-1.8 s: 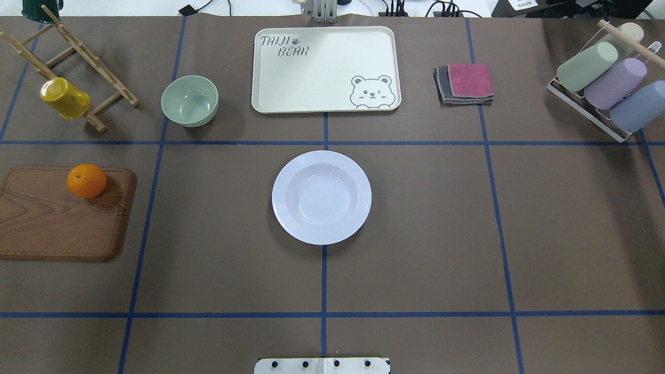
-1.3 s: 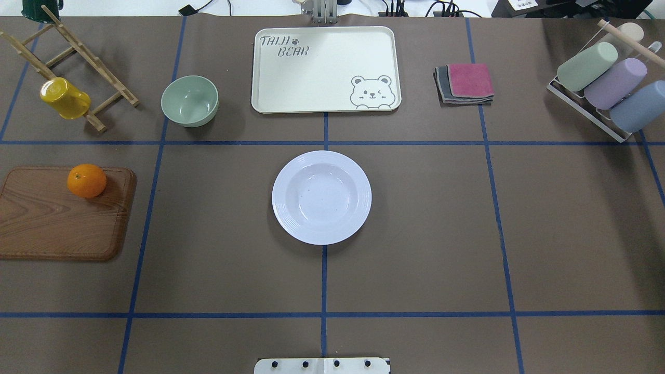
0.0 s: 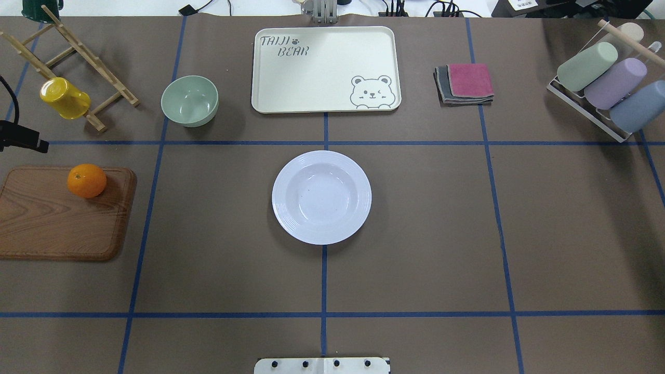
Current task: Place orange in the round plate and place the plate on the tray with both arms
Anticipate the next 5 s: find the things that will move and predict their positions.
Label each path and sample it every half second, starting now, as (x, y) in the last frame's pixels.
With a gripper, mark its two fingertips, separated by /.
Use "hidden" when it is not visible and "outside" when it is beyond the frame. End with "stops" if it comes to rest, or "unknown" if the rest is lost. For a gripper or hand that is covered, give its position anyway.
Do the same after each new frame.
orange: (86, 181) (86, 181) (86, 181) (92, 182) (93, 182) (93, 182) (93, 182) (107, 171) (165, 142) (257, 141) (301, 168)
robot's left gripper: (3, 145)/(44, 147) (37, 166)/(79, 168) (62, 170)/(102, 172) (75, 165)/(112, 168) (75, 168)/(112, 171) (76, 173)/(112, 176) (80, 176)/(115, 181) (91, 169)/(122, 173) (153, 140)/(187, 141) (243, 141)/(277, 138) (296, 168)/(329, 163)

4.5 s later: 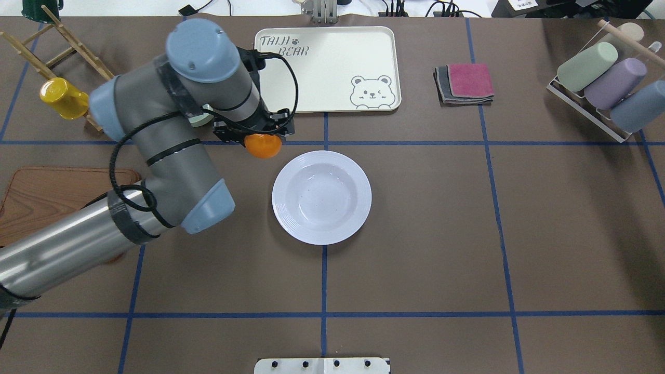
orange: (264, 141) (304, 170) (321, 184) (321, 188) stops
robot's left gripper: (248, 142)/(282, 138) (298, 170)/(331, 166) (306, 189)/(340, 186) (297, 180)/(337, 178) (170, 122)/(215, 131) outside/(29, 88) outside outside outside outside outside
robot's right gripper: outside outside (656, 135)/outside (634, 132)/outside (590, 125)/(620, 138) (529, 130)/(553, 153) (442, 173)/(463, 195) (377, 216)/(394, 237) (358, 217)/(373, 234) (349, 217)/(360, 230) (343, 214)/(353, 226)

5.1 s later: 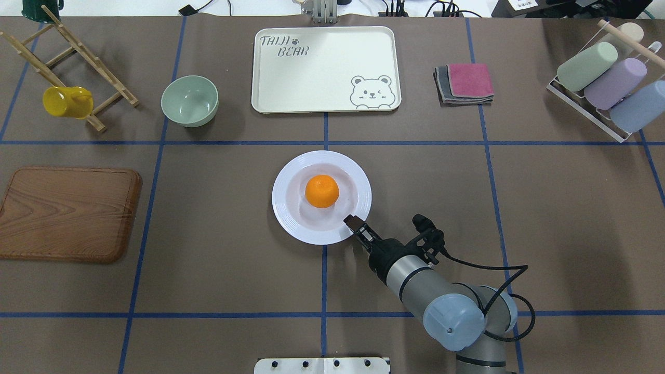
orange: (321, 191) (320, 163) (319, 134) (318, 105) (338, 55) (334, 48) (327, 60) (325, 66) stops
white round plate: (322, 197) (323, 172) (324, 147) (325, 121) (341, 69) (336, 60) (328, 73) (325, 81) stops
robot's right gripper: (343, 214)/(352, 224) (346, 209)/(349, 212) (347, 191)/(348, 192) (356, 137)/(356, 138) (367, 73)/(367, 75) (352, 67)/(353, 69) (338, 91)/(339, 93) (333, 94)/(353, 117) (384, 74)/(422, 89) (511, 48)/(554, 47) outside

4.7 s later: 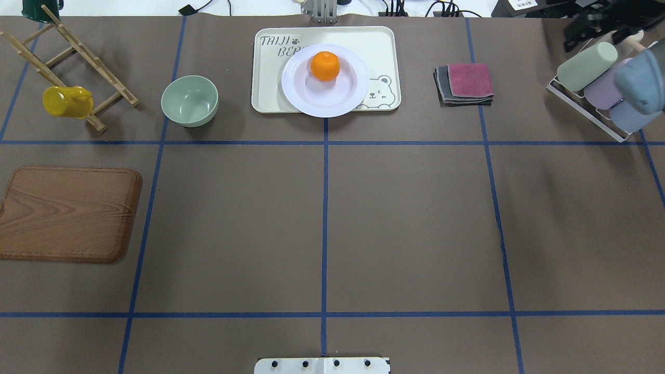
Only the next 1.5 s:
robot's right gripper: (566, 49)/(610, 42) outside outside outside

